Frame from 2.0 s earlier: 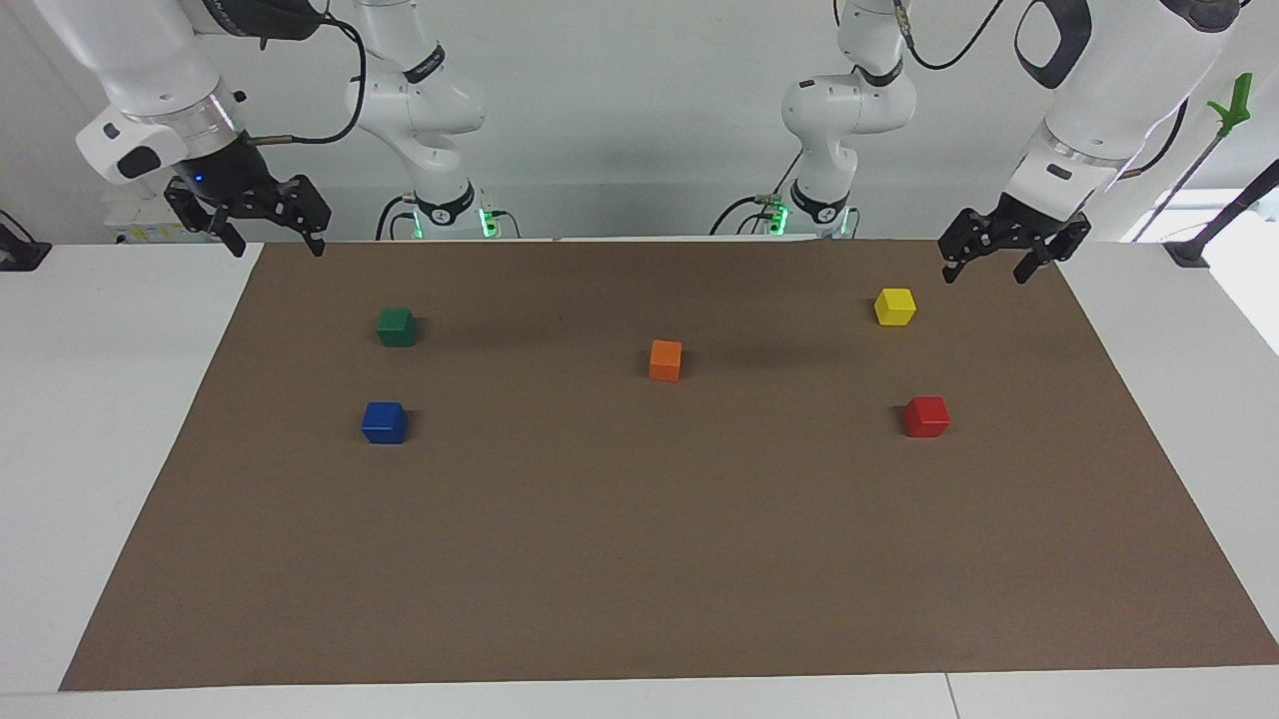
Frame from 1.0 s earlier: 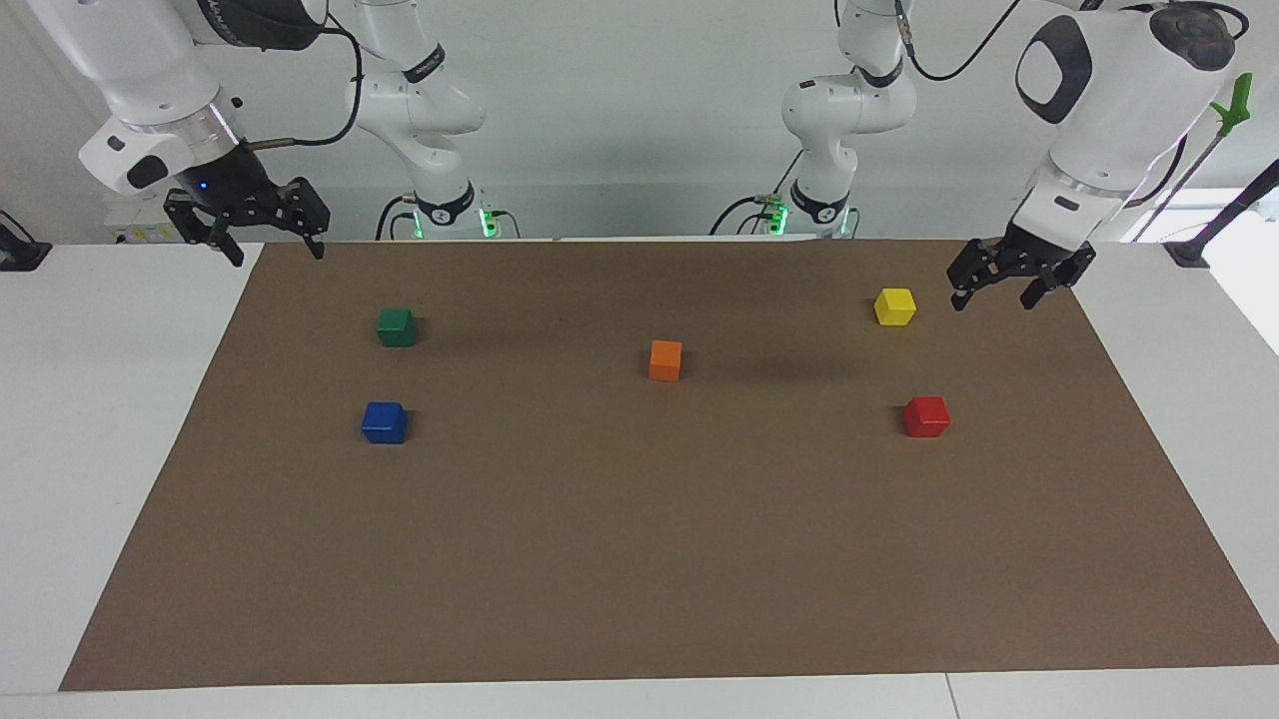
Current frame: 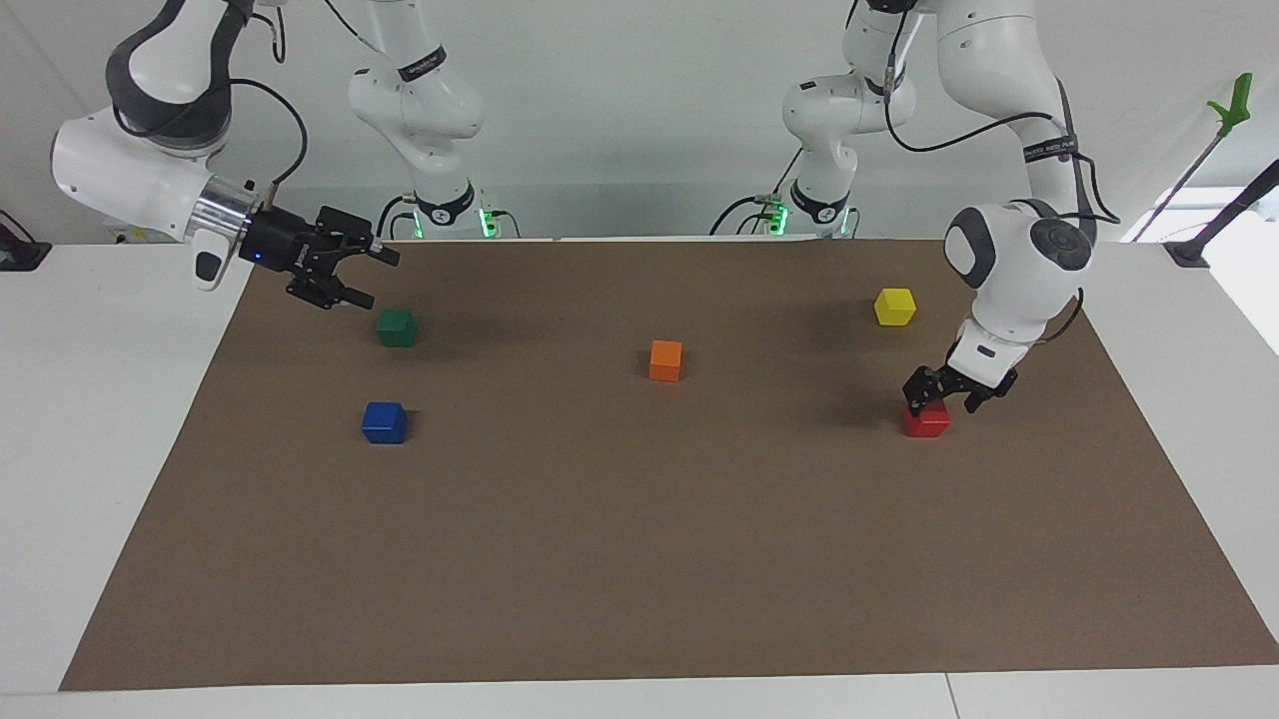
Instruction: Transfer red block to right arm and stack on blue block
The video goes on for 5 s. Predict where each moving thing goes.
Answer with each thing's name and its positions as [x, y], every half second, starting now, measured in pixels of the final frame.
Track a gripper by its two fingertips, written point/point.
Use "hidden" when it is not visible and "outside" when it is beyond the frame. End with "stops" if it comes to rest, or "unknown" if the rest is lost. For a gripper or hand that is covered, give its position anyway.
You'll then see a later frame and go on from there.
red block: [925, 415] [925, 415] [917, 399] [867, 339] [775, 262] [710, 209] [667, 195] [650, 204] stops
robot's left gripper: [917, 414]/[969, 409] [907, 427]/[953, 422] [910, 413]/[939, 410] [839, 354]/[866, 341] [759, 272]/[775, 255] [704, 233]/[711, 207] [663, 222]/[657, 192] [652, 232]/[644, 203] [655, 229]/[647, 201] [661, 231]/[651, 195] [745, 264]/[730, 219]
robot's right gripper: [374, 302]/[399, 262] [439, 277]/[434, 229] [487, 240]/[452, 198] [546, 237]/[502, 203] [584, 232]/[540, 204] [622, 222]/[576, 195] [651, 241]/[607, 213] [671, 225]/[625, 199] [668, 214]/[641, 198] stops

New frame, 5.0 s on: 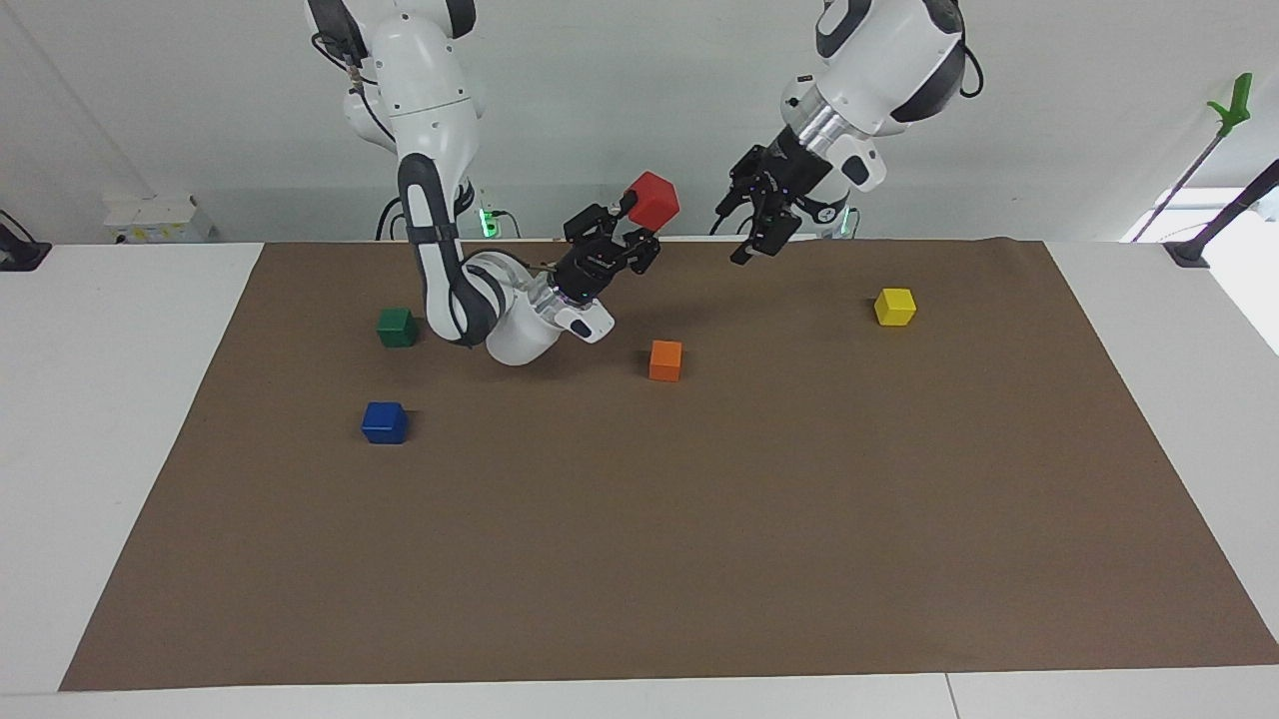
red block: [649, 202] [601, 211] [563, 218] [522, 239] [444, 276] [381, 333] [362, 381] [369, 406] stops
robot's left gripper: [736, 261]/[721, 216] [881, 288]/[891, 256] [919, 262]/[971, 246] [946, 287]/[1005, 271] [938, 294]/[999, 283] [935, 296]/[995, 286] [932, 280]/[995, 272] [945, 280]/[1008, 272] stops
robot's right gripper: [664, 211]/[637, 195] [618, 218]/[592, 199] [568, 229]/[557, 203] [523, 256]/[535, 231] [427, 280]/[458, 266] [362, 335]/[399, 329] [343, 383]/[380, 381] [354, 407]/[388, 407] [354, 409]/[389, 409] [354, 410]/[388, 410] [336, 407]/[395, 407]

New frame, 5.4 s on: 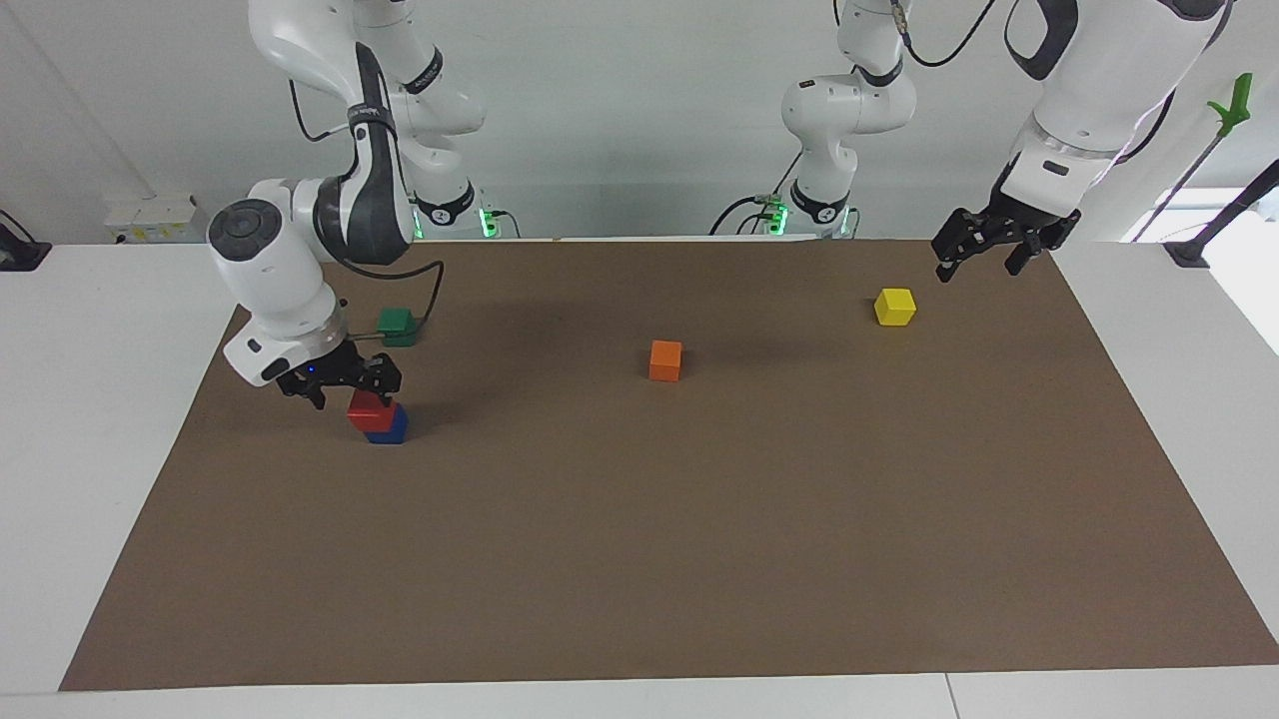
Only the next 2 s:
robot's right gripper: [322, 404]/[384, 402] [269, 349]/[342, 343] [261, 290]/[336, 284] [231, 241]/[309, 237] [235, 225]/[311, 222]

